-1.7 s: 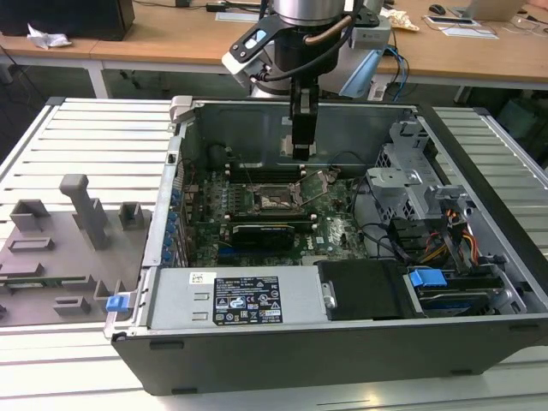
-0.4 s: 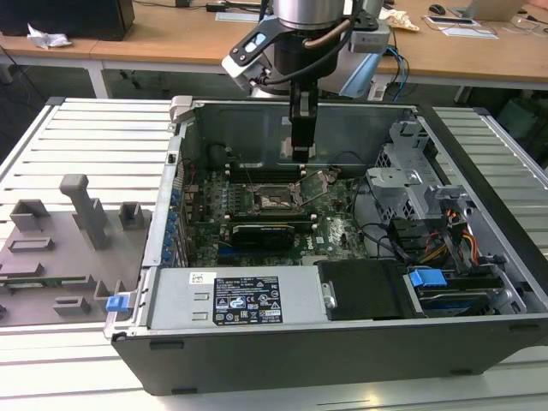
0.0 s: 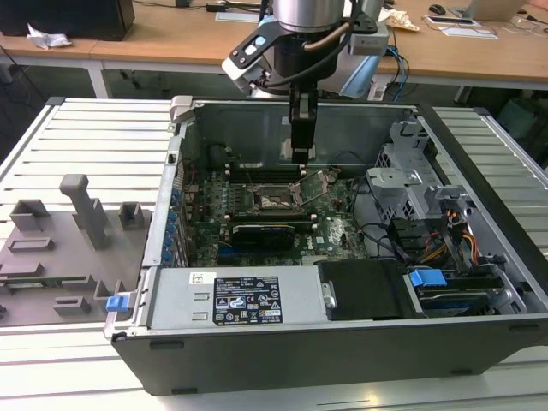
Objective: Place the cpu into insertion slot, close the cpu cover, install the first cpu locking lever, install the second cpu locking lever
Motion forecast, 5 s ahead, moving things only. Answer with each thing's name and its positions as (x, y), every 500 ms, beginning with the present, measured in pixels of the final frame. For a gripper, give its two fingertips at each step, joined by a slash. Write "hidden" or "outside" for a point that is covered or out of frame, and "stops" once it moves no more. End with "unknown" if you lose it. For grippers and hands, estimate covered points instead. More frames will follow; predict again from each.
silver CPU chip: (299, 149) (299, 151) (297, 156) (294, 163) (291, 164) (290, 165) (288, 165) (285, 167) (284, 168) stops
gripper: (299, 164)/(299, 145) (299, 165)/(299, 146) (298, 170)/(299, 151) (298, 176)/(295, 157) (295, 178)/(293, 158) (293, 179)/(291, 160) (292, 180)/(290, 160) (290, 181)/(288, 161) (288, 181)/(286, 162) (285, 183)/(283, 164) (285, 185)/(283, 165)

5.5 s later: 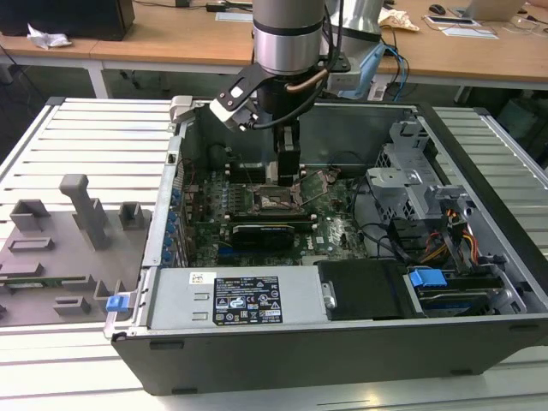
silver CPU chip: (281, 172) (281, 173) (281, 174) (280, 176) (279, 178) (279, 181) (278, 184) (279, 185) stops
gripper: (285, 186)/(283, 167) (284, 188)/(282, 168) (284, 188)/(282, 169) (283, 190)/(281, 170) (282, 192)/(280, 173) (281, 195)/(279, 176) (281, 198)/(279, 179) (280, 201)/(279, 181) stops

